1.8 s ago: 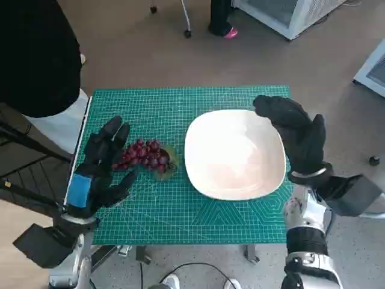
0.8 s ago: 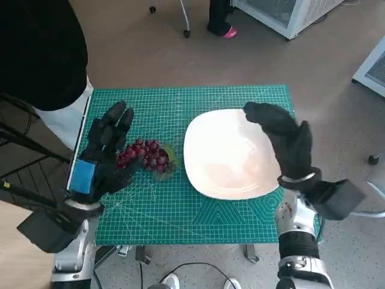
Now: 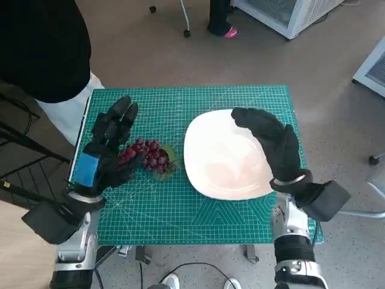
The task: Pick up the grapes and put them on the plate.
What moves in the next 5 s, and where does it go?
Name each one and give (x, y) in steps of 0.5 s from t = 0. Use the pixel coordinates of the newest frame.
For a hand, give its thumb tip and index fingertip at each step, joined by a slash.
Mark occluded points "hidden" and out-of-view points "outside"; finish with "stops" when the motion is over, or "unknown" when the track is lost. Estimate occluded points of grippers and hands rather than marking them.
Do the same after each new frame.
bunch of red grapes: (146, 157) (146, 157) (146, 157) (146, 157) (146, 157) (146, 157) (147, 156) (148, 154) (150, 152) (152, 151) (152, 151)
left robot hand: (144, 154)/(136, 104) (146, 156)/(131, 99) (141, 172)/(137, 111) (144, 176)/(143, 120) (146, 173)/(146, 120) (148, 169)/(148, 121) (149, 167)/(150, 122) (150, 164)/(152, 123) (151, 161)/(155, 125) (152, 157)/(158, 132) (152, 156)/(158, 132)
right robot hand: (289, 126)/(233, 113) (291, 126)/(235, 113) (289, 125)/(234, 112) (289, 126)/(235, 113) (292, 126)/(238, 113) (296, 125)/(241, 112) (299, 125)/(244, 111) (302, 124)/(247, 110) (304, 124)/(249, 109) (306, 124)/(251, 108) (312, 123)/(255, 108)

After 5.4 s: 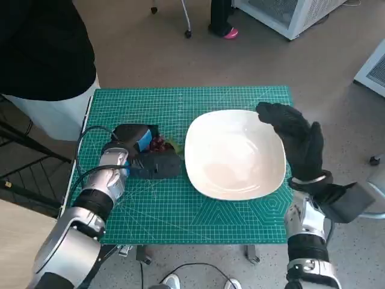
bunch of red grapes: (152, 151) (152, 148) (153, 142) (155, 134) (159, 127) (166, 127) (174, 127) (182, 126) (204, 125) (215, 126) (219, 128)
left robot hand: (152, 156)/(158, 132) (151, 154)/(157, 130) (151, 148)/(156, 124) (153, 139)/(159, 115) (155, 130)/(164, 106) (162, 129)/(173, 106) (169, 129)/(182, 106) (176, 128)/(192, 105) (197, 124)/(215, 101) (209, 124)/(227, 102) (215, 129)/(231, 106)
right robot hand: (316, 123)/(258, 107) (326, 122)/(267, 104) (329, 121)/(268, 103) (331, 120)/(270, 102) (333, 118)/(273, 99) (335, 118)/(274, 99) (337, 118)/(275, 98) (339, 117)/(276, 98) (340, 118)/(277, 98) stops

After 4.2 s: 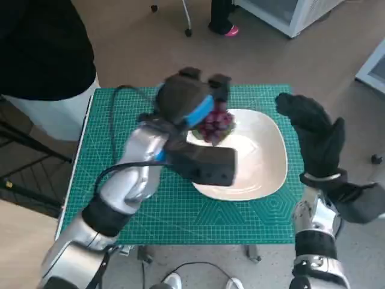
bunch of red grapes: (212, 125) (217, 127) (221, 129) (225, 135) (230, 141) (233, 144) stops
left robot hand: (206, 122)/(224, 99) (212, 126)/(228, 104) (217, 130)/(233, 108) (222, 136)/(239, 107) (228, 136)/(245, 96) (233, 137)/(251, 87) (211, 141)/(224, 87) (184, 134)/(188, 74) (167, 138)/(171, 82) (150, 143)/(154, 89) (136, 147)/(140, 96)
right robot hand: (340, 119)/(277, 98) (340, 120)/(277, 100) (339, 121)/(276, 101) (338, 122)/(275, 102) (336, 123)/(275, 103) (334, 123)/(274, 104) (333, 124)/(273, 104) (333, 120)/(272, 101) (332, 119)/(271, 100) stops

